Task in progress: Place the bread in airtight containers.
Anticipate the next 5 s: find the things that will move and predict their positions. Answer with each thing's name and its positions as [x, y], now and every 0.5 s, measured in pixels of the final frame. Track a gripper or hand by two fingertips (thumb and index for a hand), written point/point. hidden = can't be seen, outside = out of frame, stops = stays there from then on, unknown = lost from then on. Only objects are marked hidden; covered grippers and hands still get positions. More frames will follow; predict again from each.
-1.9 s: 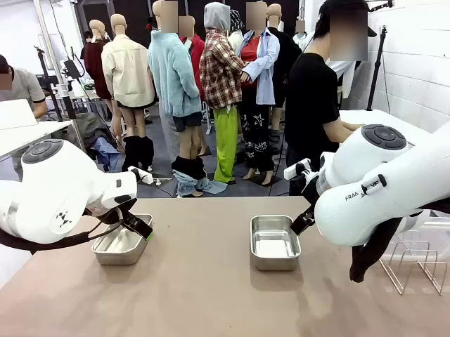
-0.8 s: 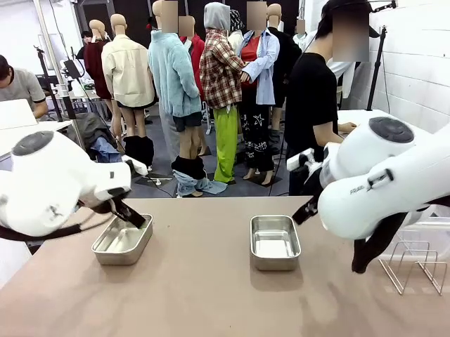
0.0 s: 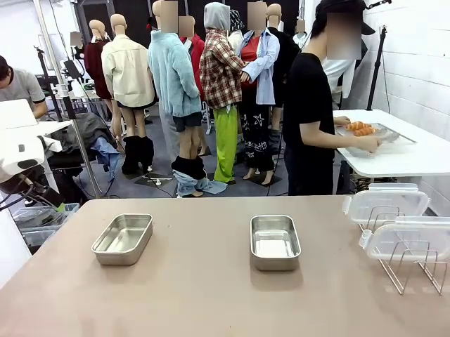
metal baking tray: [373, 134] [365, 133] [348, 138] [317, 145] [274, 152] [246, 161] [231, 170] [221, 177] [217, 182] [224, 177] [234, 172]
golden croissant: [365, 131] [356, 130] [343, 132] [314, 138] [267, 148] [238, 157] [224, 165] [215, 171] [210, 177] [216, 172] [226, 167]
golden croissant: [358, 126] [356, 124] [350, 130] [328, 137] [291, 147] [270, 157] [260, 165] [252, 171] [248, 176] [253, 171] [262, 167]
metal tongs: [383, 137] [368, 136] [337, 138] [296, 142] [249, 149] [218, 156] [202, 164] [191, 171] [185, 175] [194, 171] [205, 166]
hand on the left: [378, 139]/[381, 143] [356, 139]/[359, 144] [320, 141]/[320, 146] [276, 143]/[275, 148] [229, 145]/[226, 151] [202, 151]/[195, 156] [186, 158]/[177, 162] [173, 165]/[164, 169] [166, 172]/[157, 175] [174, 168]/[165, 171] [184, 163]/[176, 166]
hand on the right: [347, 121]/[350, 124] [349, 117]/[354, 119] [351, 123]/[356, 126] [337, 132]/[342, 135] [306, 144]/[313, 148] [293, 156]/[300, 161] [287, 164]/[294, 169] [281, 169]/[288, 174] [277, 172]/[283, 177] [282, 168]/[289, 174] [289, 164]/[296, 169]
robot's left gripper: [63, 209]/[37, 198] [64, 210]/[38, 199] [64, 210]/[38, 200] [64, 210]/[38, 200] [64, 210]/[38, 200] [64, 210]/[38, 200] [64, 210]/[38, 200] [64, 210]/[38, 200] [64, 210]/[38, 200] [64, 210]/[38, 200] [74, 197]/[46, 186]

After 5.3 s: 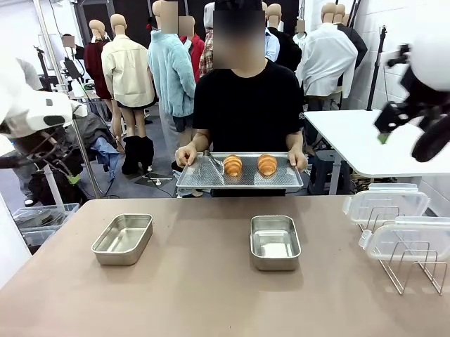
metal tongs: [211, 164] [212, 162] [212, 163] [213, 164] [214, 164] [212, 164] [208, 167] [207, 168] [210, 163] [215, 158] [220, 153]
hand on the left: [191, 161]/[183, 164] [192, 159]/[184, 162] [193, 159]/[185, 162] [193, 160]/[186, 163] [194, 161]/[187, 164] [193, 161]/[186, 164] [203, 153]/[192, 160] [211, 156]/[195, 162] [215, 154]/[200, 161] [220, 151]/[205, 159] [224, 147]/[210, 156]
robot's left gripper: [77, 182]/[48, 168] [86, 202]/[59, 191] [94, 214]/[67, 206] [106, 226]/[80, 219] [115, 229]/[91, 225] [117, 233]/[93, 229] [123, 239]/[99, 236] [122, 240]/[104, 238] [116, 239]/[109, 238] stops
robot's right gripper: [427, 131]/[389, 141] [361, 175]/[330, 183] [346, 189]/[314, 193] [337, 204]/[304, 207] [319, 227]/[289, 230] [317, 229]/[288, 232] [311, 240]/[283, 242] [304, 243]/[287, 244] [296, 242]/[294, 242] stops

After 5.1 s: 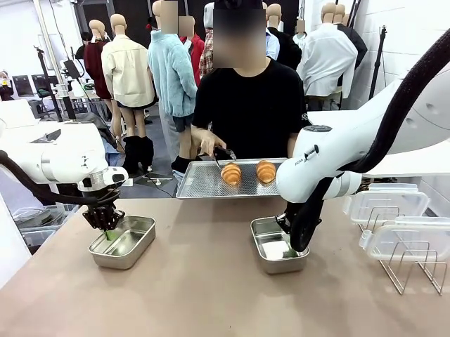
rectangular steel container: [123, 242] [126, 236] [127, 217] [126, 209] stops
rectangular steel container: [280, 245] [281, 235] [288, 211] [292, 199] stops
metal baking tray: [238, 178] [238, 178] [238, 178] [238, 179] [238, 182] [238, 182] [238, 182] [238, 182] [236, 183] [228, 184] [223, 184]
golden croissant: [231, 174] [230, 173] [230, 173] [231, 175] [233, 177] [204, 187] [166, 198] [129, 209] stops
golden croissant: [266, 171] [265, 171] [265, 171] [265, 172] [265, 174] [265, 174] [265, 174] [265, 173] [264, 174] [256, 176] [250, 176]
metal tongs: [221, 152] [220, 151] [220, 151] [221, 154] [224, 160] [200, 169] [169, 179] [139, 188] [144, 166] [185, 158] [198, 156]
hand on the left: [225, 147]/[211, 156] [225, 147]/[211, 155] [225, 147]/[210, 155] [225, 150]/[212, 158] [226, 155]/[215, 163] [205, 161]/[191, 168] [178, 168]/[161, 174] [152, 174]/[130, 180] [157, 154]/[135, 160] [191, 157]/[178, 165] [200, 160]/[193, 170]
hand on the right: [291, 166]/[298, 172] [291, 166]/[298, 172] [290, 166]/[297, 172] [290, 167]/[297, 172] [290, 167]/[297, 173] [289, 167]/[297, 173] [289, 167]/[297, 173] [288, 167]/[296, 173] [288, 168]/[295, 173] [280, 170]/[287, 175] [274, 170]/[282, 176]
robot's left gripper: [113, 239]/[112, 239] [113, 238]/[112, 238] [116, 214]/[115, 214] [112, 209]/[111, 209] stops
robot's right gripper: [296, 242]/[295, 242] [296, 241]/[295, 241] [308, 204]/[307, 204] [314, 203]/[313, 203] stops

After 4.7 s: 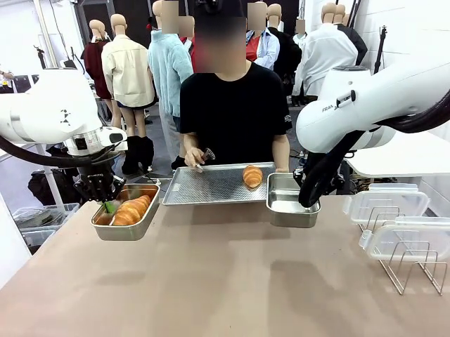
rectangular steel container: [127, 212] [127, 212] [127, 212] [128, 219] [134, 241] [137, 249] stops
metal baking tray: [225, 184] [221, 184] [222, 185] [232, 180] [236, 179] [238, 179] [240, 179] [240, 180] [241, 183] stops
golden croissant: [131, 211] [131, 211] [131, 211] [133, 218] [138, 240] [141, 249] stops
golden croissant: [252, 176] [248, 176] [250, 176] [260, 173] [263, 172] [266, 172] [268, 173] [269, 174] [269, 175] [269, 175] [266, 170]
metal tongs: [201, 155] [196, 157] [199, 159] [213, 158] [220, 158] [223, 157] [224, 157] [225, 155] [236, 158] [245, 161] [248, 159]
hand on the left: [204, 158]/[195, 167] [198, 161]/[191, 172] [200, 161]/[192, 173] [213, 157]/[205, 167] [219, 156]/[211, 166] [221, 156]/[213, 166] [223, 155]/[214, 166] [226, 153]/[217, 163] [236, 151]/[228, 163] [244, 153]/[237, 163] [246, 151]/[239, 161]
hand on the right: [276, 171]/[284, 176] [272, 170]/[280, 176] [274, 169]/[281, 175] [283, 167]/[291, 173] [287, 168]/[295, 173] stops
robot's left gripper: [112, 212]/[111, 212] [112, 212]/[111, 212] [112, 212]/[111, 212] [113, 215]/[112, 215] [119, 243]/[117, 243] [123, 248]/[122, 248] [128, 241]/[116, 241] [130, 231]/[105, 231] [98, 219]/[66, 219] [69, 231]/[34, 234] [69, 227]/[35, 230]

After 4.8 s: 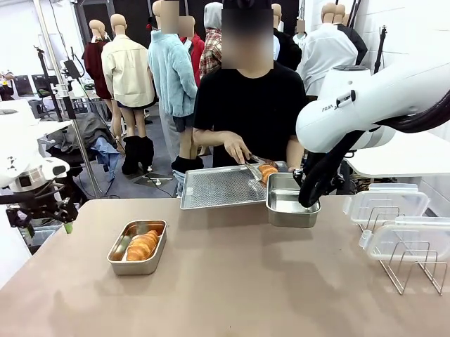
metal baking tray: [240, 185] [241, 184] [243, 184] [246, 184] [246, 184] [245, 183] [238, 184] [229, 185] [224, 183] [222, 182] [233, 179]
golden croissant: [269, 175] [262, 162] [262, 159] [279, 180] [288, 194] [291, 198] stops
metal tongs: [251, 163] [244, 154] [243, 151] [259, 161] [261, 158] [252, 144] [233, 159] [218, 175] [215, 175] [217, 174] [227, 173]
hand on the left: [249, 154]/[242, 164] [241, 147]/[234, 157] [239, 143]/[231, 153] [255, 145]/[246, 158] [256, 140]/[248, 154] [243, 129]/[237, 141] [225, 148]/[220, 158] [210, 166]/[205, 175] [207, 167]/[202, 176] [207, 166]/[202, 176] [206, 162]/[198, 171]
hand on the right: [290, 168]/[297, 174] [290, 168]/[297, 173] [291, 167]/[298, 172] [292, 166]/[299, 172] [293, 166]/[300, 172] [293, 166]/[300, 172] [287, 168]/[294, 173] [277, 169]/[285, 175] [273, 169]/[281, 174] [272, 168]/[280, 174] [282, 166]/[289, 172]

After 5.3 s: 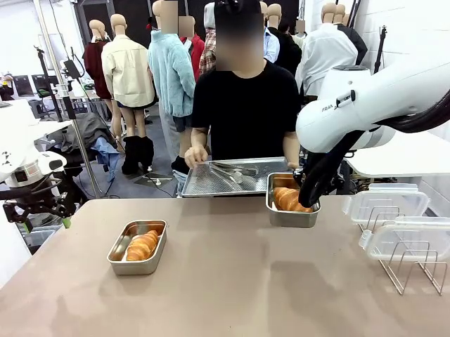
rectangular steel container: [292, 199] [287, 211] [283, 227] [282, 236] [283, 238] stops
metal baking tray: [241, 178] [252, 174] [251, 171] [243, 171] [245, 171] [241, 172] [237, 173] [230, 173] [225, 173] [233, 172] [244, 170]
golden croissant: [292, 200] [287, 211] [283, 230] [282, 237] stops
metal tongs: [233, 171] [240, 168] [240, 166] [231, 166] [232, 167] [230, 168] [227, 169] [221, 169] [215, 169] [222, 168] [231, 166]
hand on the left: [205, 159]/[195, 167] [205, 164]/[197, 168] [207, 161]/[198, 165] [196, 163]/[188, 166] [197, 165]/[188, 168] [194, 166]/[185, 169] [191, 166]/[183, 170] [185, 166]/[176, 170] [178, 166]/[170, 170] [184, 166]/[176, 170] [194, 166]/[186, 171]
hand on the right: [289, 165]/[297, 171] [299, 164]/[306, 169] [296, 161]/[303, 167] [288, 161]/[295, 166] [290, 161]/[296, 166] [287, 161]/[294, 166] [285, 161]/[291, 166] [277, 161]/[282, 166] [271, 161]/[276, 167] [276, 158]/[281, 163] [282, 153]/[288, 157]
robot's right gripper: [314, 202]/[313, 202] [308, 210]/[307, 210] [302, 228]/[301, 228] [302, 235]/[301, 234] [304, 237]/[303, 237] [306, 235]/[301, 235] [318, 220]/[297, 220] [341, 178]/[310, 185] [384, 172]/[366, 188] [384, 173]/[374, 190] [413, 181]/[438, 200]

